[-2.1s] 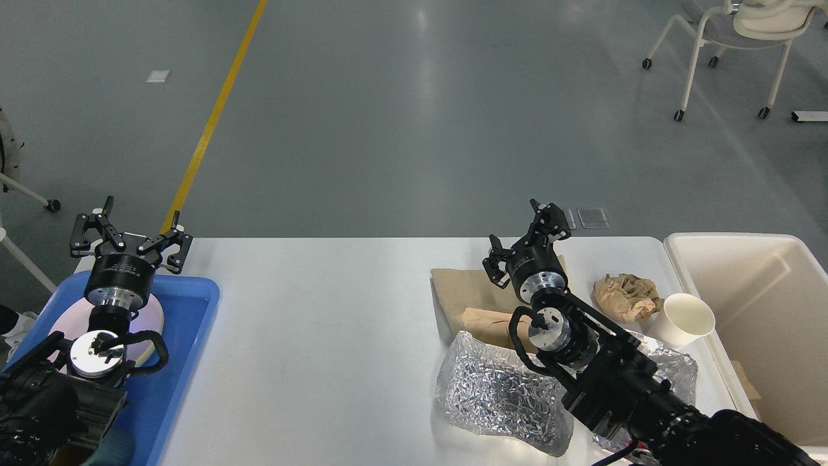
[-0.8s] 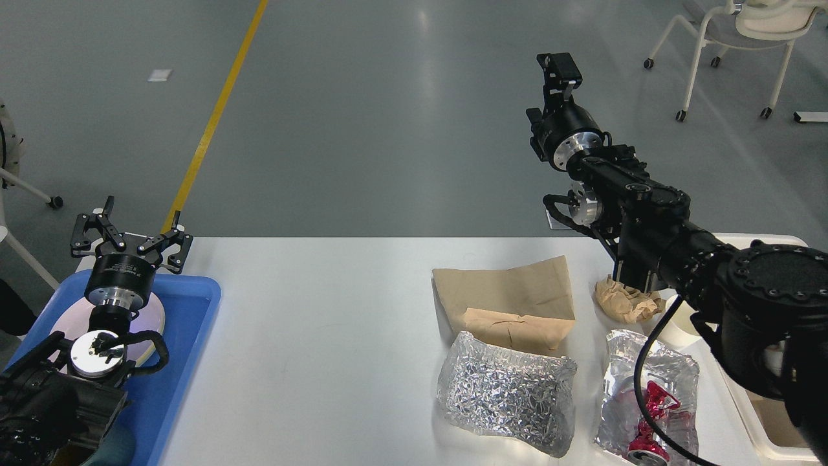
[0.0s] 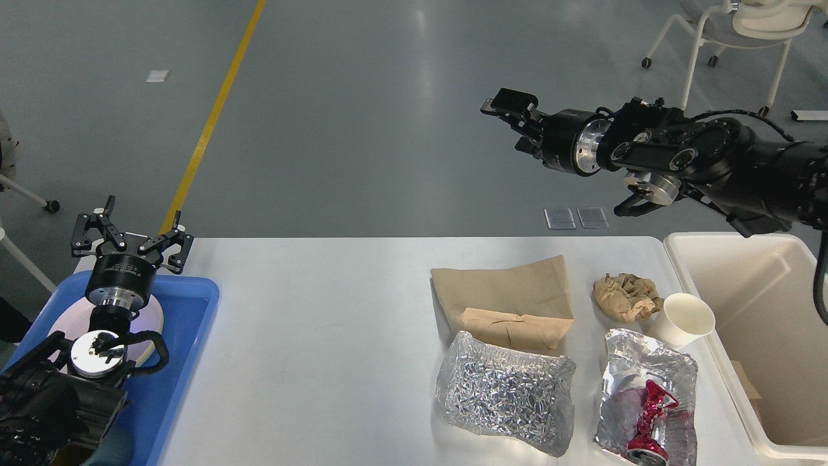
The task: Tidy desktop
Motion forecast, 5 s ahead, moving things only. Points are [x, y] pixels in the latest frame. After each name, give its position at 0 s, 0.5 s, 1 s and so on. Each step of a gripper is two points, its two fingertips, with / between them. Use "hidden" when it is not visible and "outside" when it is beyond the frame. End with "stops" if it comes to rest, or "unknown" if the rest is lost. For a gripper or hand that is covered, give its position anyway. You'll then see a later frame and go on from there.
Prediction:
brown paper bag: [506, 306] [506, 306] [506, 306] [506, 306] [506, 306] [506, 306] [506, 306] [507, 308] [497, 304] [499, 267] [506, 333]
robot's right gripper: [485, 101]/[517, 135] [465, 176]/[511, 202] [466, 290]/[530, 286] [467, 293]/[526, 318] [511, 306]/[550, 350] [514, 287]/[536, 336] [530, 300]/[537, 338] [530, 316]/[530, 316] [527, 311]/[527, 311] [530, 253]/[530, 253] [526, 294]/[526, 294]

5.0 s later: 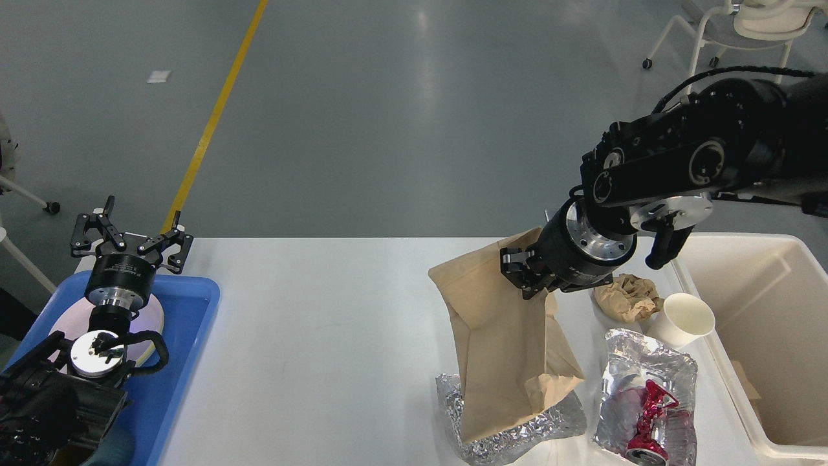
brown paper bag: [505, 334] [582, 271] [751, 240] [782, 291] [770, 342] [757, 360] [750, 370] stops
robot's right gripper: [526, 293]/[526, 293] [606, 240]/[606, 240] [793, 222]/[793, 222] outside [801, 296]/outside [787, 239]/outside [610, 102]/[655, 130] [470, 197]/[525, 214] [492, 330]/[553, 337] [473, 312]/[529, 335] [497, 367]/[552, 392]

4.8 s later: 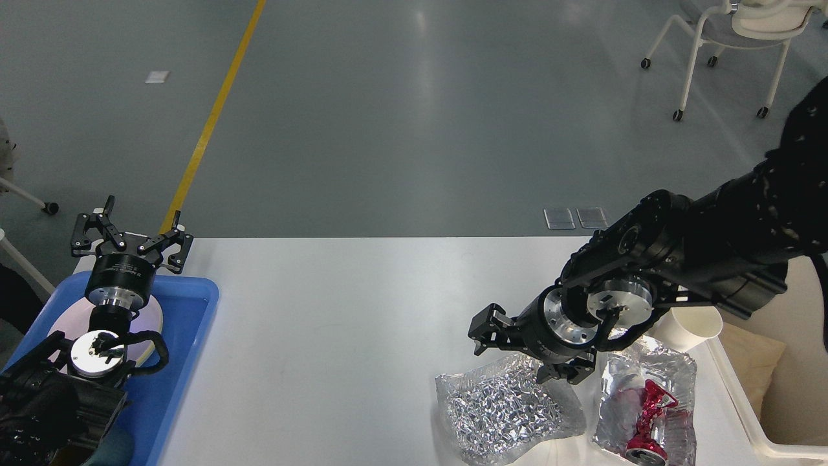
silver foil tray: [648, 399] [648, 399] [648, 399] [648, 399] [650, 400] [687, 391] [700, 340] [636, 306] [759, 295] [810, 319] [775, 360]
crushed red can: [652, 422] [652, 422] [652, 422] [652, 422] [654, 423] [696, 417] [714, 365] [655, 326] [767, 318] hidden hidden
robot's right gripper: [478, 347]/[534, 372] [533, 362]/[588, 387] [567, 347]/[615, 367] [597, 369]/[600, 371] [601, 382]/[601, 382] [628, 370]/[628, 370] [661, 319]/[661, 319] [552, 288]/[552, 288] [710, 261]/[710, 261] [805, 304]/[805, 304] [742, 322]/[801, 339]

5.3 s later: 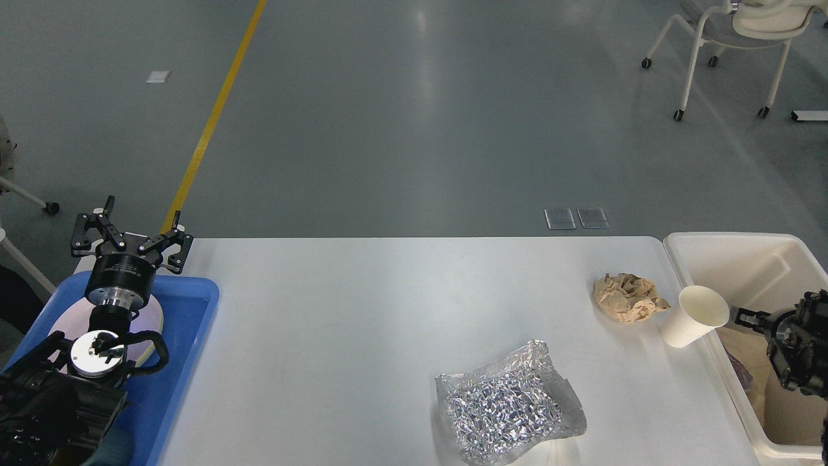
crinkled silver foil sheet: [510, 405] [510, 405] [510, 405] [510, 405] [510, 405] [510, 405] [510, 405] [505, 377] [498, 339] [492, 301] [598, 260]
robot's right gripper: [748, 311]/[808, 329] [714, 190]/[769, 208] [542, 131]/[589, 146] [494, 217]/[549, 234] [532, 304]/[593, 313] [562, 349]/[618, 362] [561, 387]/[609, 399] [569, 400]/[569, 400] [569, 395]/[569, 395] [563, 301]/[563, 301] [578, 252]/[578, 252]

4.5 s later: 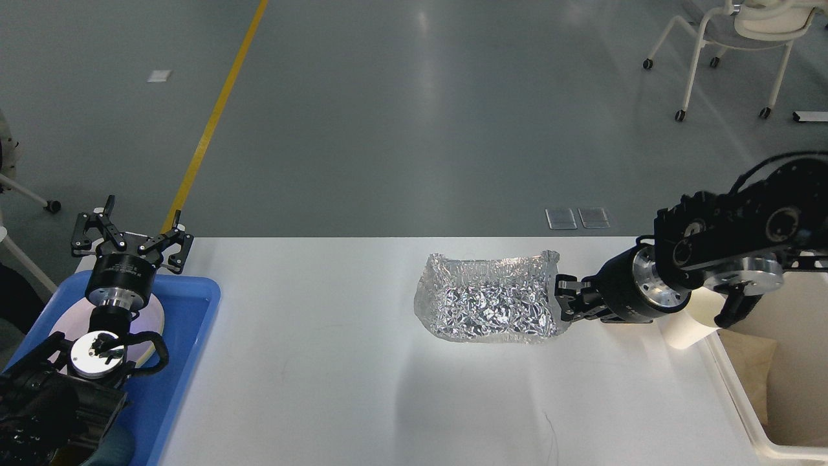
crinkled silver foil sheet: [492, 299] [605, 257] [719, 214] [771, 247] [756, 331] [735, 342] [727, 335] stops
robot's right gripper: [562, 297]/[562, 297] [589, 246]/[589, 246] [767, 219]/[767, 219] outside [806, 290]/outside [796, 250]/outside [619, 96]/[657, 132] [536, 202]/[588, 221] [555, 302]/[612, 310] [633, 277]/[687, 295] [670, 291]/[714, 307]

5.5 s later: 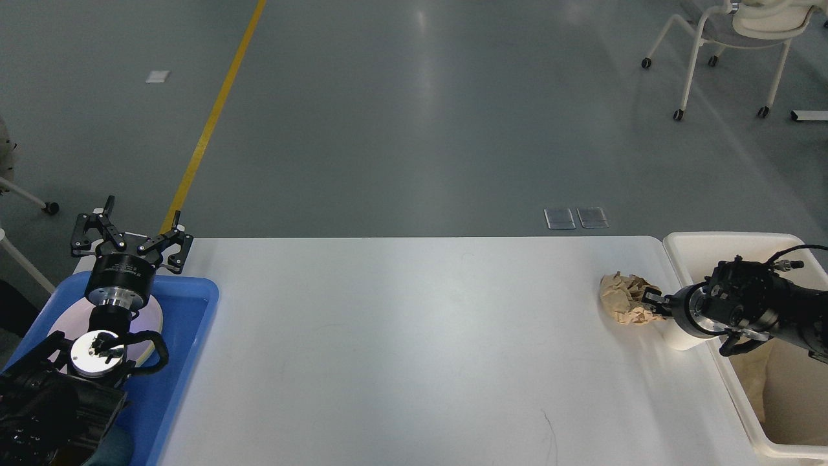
white paper cup: [696, 322] [700, 319] [636, 305] [582, 327] [682, 293] hidden [771, 362] [738, 379] hidden hidden hidden
robot's right gripper: [664, 314]/[664, 314] [683, 313]/[683, 313] [612, 292]/[612, 292] [548, 322]/[548, 322] [647, 287]/[647, 287] [812, 303]/[812, 303] [784, 335]/outside [745, 263]/[797, 291] [587, 149]/[629, 173] [522, 266]/[575, 275] [533, 310]/[589, 316]

